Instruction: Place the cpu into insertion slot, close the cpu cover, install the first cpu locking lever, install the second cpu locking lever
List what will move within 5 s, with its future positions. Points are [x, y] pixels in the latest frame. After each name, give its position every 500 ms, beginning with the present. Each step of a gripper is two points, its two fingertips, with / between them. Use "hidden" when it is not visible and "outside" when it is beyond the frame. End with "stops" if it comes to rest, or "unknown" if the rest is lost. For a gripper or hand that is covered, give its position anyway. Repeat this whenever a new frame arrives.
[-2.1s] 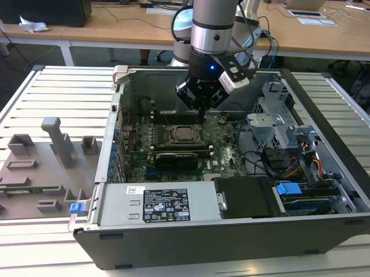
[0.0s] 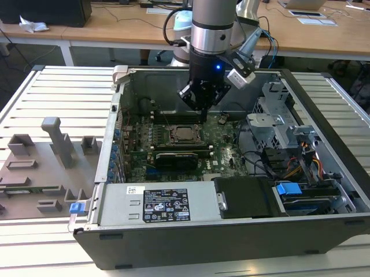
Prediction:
gripper: [202, 121]/[201, 121] [200, 121]/[200, 121] [197, 121]/[197, 121] [194, 121]/[194, 121] [193, 121]/[193, 121] [193, 121]/[193, 121] [193, 121]/[192, 121] [192, 121]/[192, 121] [191, 116]/[191, 116] [191, 116]/[191, 116] [187, 116]/[186, 116]

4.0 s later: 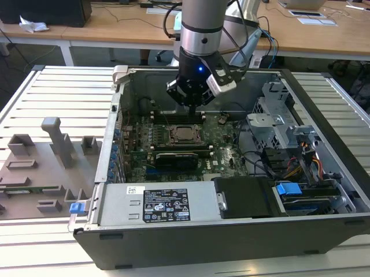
gripper: [191, 116]/[191, 116] [191, 116]/[191, 116] [187, 116]/[186, 116] [182, 116]/[182, 116] [180, 116]/[179, 116] [177, 116]/[176, 116] [174, 116]/[174, 116] [172, 116]/[171, 116] [169, 116]/[169, 116] stops

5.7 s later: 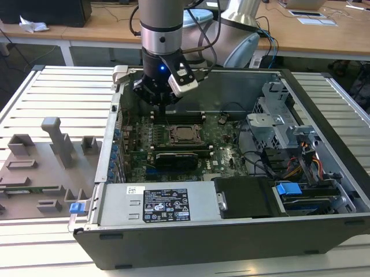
metal CPU locking lever: [166, 118] [166, 118] [166, 118] [166, 118] [166, 118] [166, 118] [167, 118] [168, 118] [173, 118] [177, 119] [182, 120]
gripper: [163, 115]/[163, 115] [162, 114]/[162, 114] [158, 113]/[158, 113] [157, 111]/[156, 111] [157, 108]/[156, 108] [158, 108]/[157, 108] [161, 109]/[161, 109] [164, 109]/[163, 109] [166, 109]/[166, 109] [171, 109]/[170, 109] [174, 109]/[174, 109]

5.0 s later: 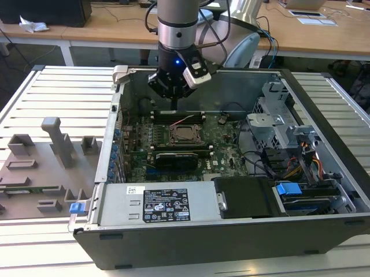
gripper: [174, 109]/[174, 109] [175, 109]/[174, 109] [175, 109]/[174, 109] [175, 110]/[174, 110] [175, 111]/[174, 111] [174, 112]/[174, 112] [174, 112]/[174, 112] [174, 113]/[174, 113] [174, 115]/[174, 115] [174, 117]/[174, 117] [175, 118]/[174, 118]

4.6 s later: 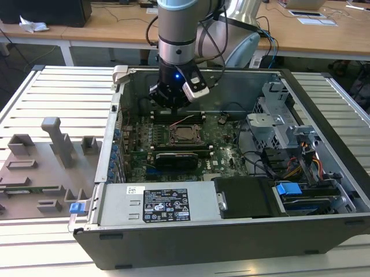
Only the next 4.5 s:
gripper: [174, 117]/[174, 117] [175, 118]/[175, 118] [178, 119]/[177, 119] [180, 119]/[180, 119] [182, 121]/[181, 121] [183, 122]/[183, 122] [185, 122]/[185, 122] stops

